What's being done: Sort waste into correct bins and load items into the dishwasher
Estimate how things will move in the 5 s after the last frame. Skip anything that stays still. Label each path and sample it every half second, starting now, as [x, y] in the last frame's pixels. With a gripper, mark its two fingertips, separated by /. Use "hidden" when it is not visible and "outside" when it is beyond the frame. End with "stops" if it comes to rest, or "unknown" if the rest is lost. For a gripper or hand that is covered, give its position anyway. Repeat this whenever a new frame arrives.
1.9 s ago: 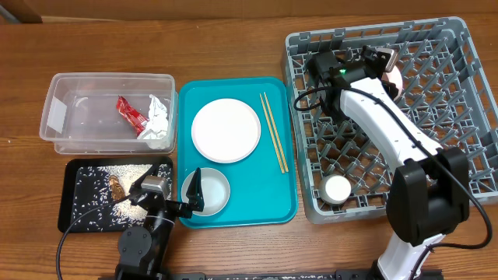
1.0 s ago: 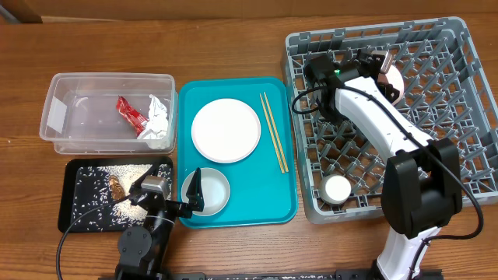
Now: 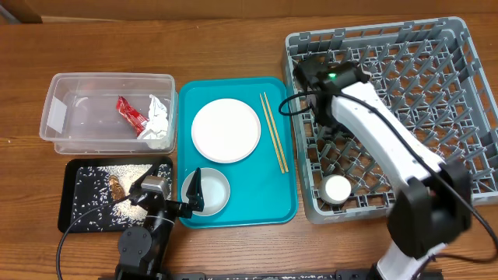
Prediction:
pale grey bowl: [205, 191] [207, 191] [214, 187] [274, 126] [377, 80] [424, 79] [420, 87] [415, 91] [410, 93] hidden hidden
robot's right gripper: [344, 120]/[364, 125] [229, 162]/[248, 158] [227, 186]/[236, 185] [280, 154]/[280, 154] [420, 91]/[420, 91] [433, 104]/[433, 104] [433, 104]/[433, 104] [428, 105]/[428, 106] [427, 104]/[427, 105] [402, 117]/[409, 118] [375, 93]/[395, 98]

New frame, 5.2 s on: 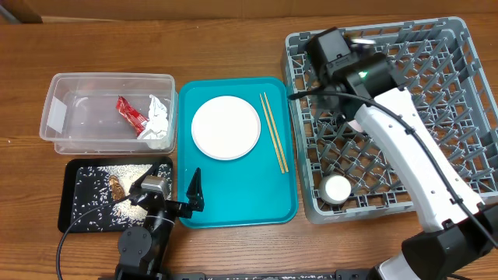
pale pink plate: [226, 128] [226, 128] [227, 129] [245, 123] [316, 46] [319, 52] [323, 59] [326, 64] [325, 64] [324, 64] [317, 68]
robot's right gripper: [332, 95]/[353, 97] [249, 126]/[264, 127] [253, 148]/[255, 149] [273, 136]/[273, 136] [381, 65]/[382, 65] [376, 69]/[376, 69] [365, 77]/[365, 77] [349, 74]/[350, 74] [353, 70]/[353, 70] [330, 72]/[352, 69] [337, 53]/[369, 46]

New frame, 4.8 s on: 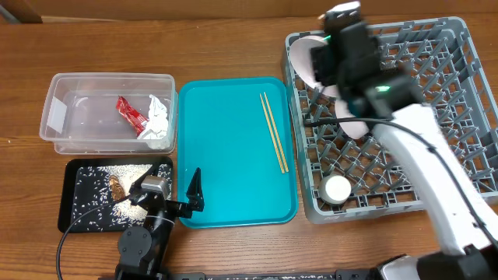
pale pink plate: [317, 67] [317, 71] [320, 70] [319, 58] [327, 51] [341, 48] [353, 43] [345, 52] [339, 57] [335, 59] [335, 59]
robot's right gripper: [324, 53]/[361, 47] [323, 68]/[345, 60] [329, 64]/[337, 61] [348, 53]/[356, 51] [364, 52]/[364, 52] [395, 60]/[395, 60] [378, 54]/[379, 54] [362, 65]/[372, 64] [356, 66]/[381, 66] [317, 95]/[345, 93] [263, 129]/[274, 125]

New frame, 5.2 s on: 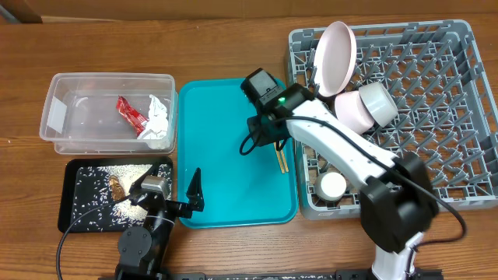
wooden chopstick: [272, 133] [272, 133] [268, 138] [265, 100] [307, 77] [304, 106] [303, 111] stops
wooden chopstick: [276, 131] [276, 131] [282, 131] [282, 131] [282, 131] [282, 131] [281, 132] [277, 137] [278, 123] [290, 73] [306, 113]
robot's right gripper: [261, 136]/[272, 132] [265, 141]/[276, 137] [272, 147]/[273, 147] [271, 111]/[271, 111] [314, 96]/[314, 96] [286, 117]/[301, 112] [267, 126]/[280, 121] [276, 136]/[283, 133] [274, 144]/[274, 144] [293, 79]/[293, 79] [301, 103]/[317, 99]

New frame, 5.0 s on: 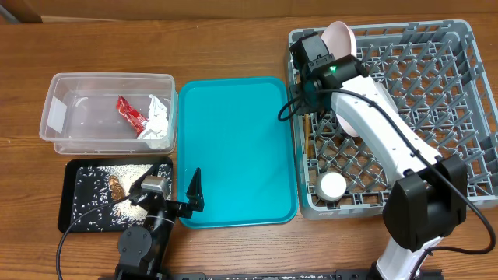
robot's right gripper: [301, 103]/[318, 99] [281, 106]/[325, 90] [340, 141]/[392, 121] [361, 113]/[412, 104] [351, 149]/[393, 142] [346, 159]/[385, 151] [342, 163]/[380, 155] stops

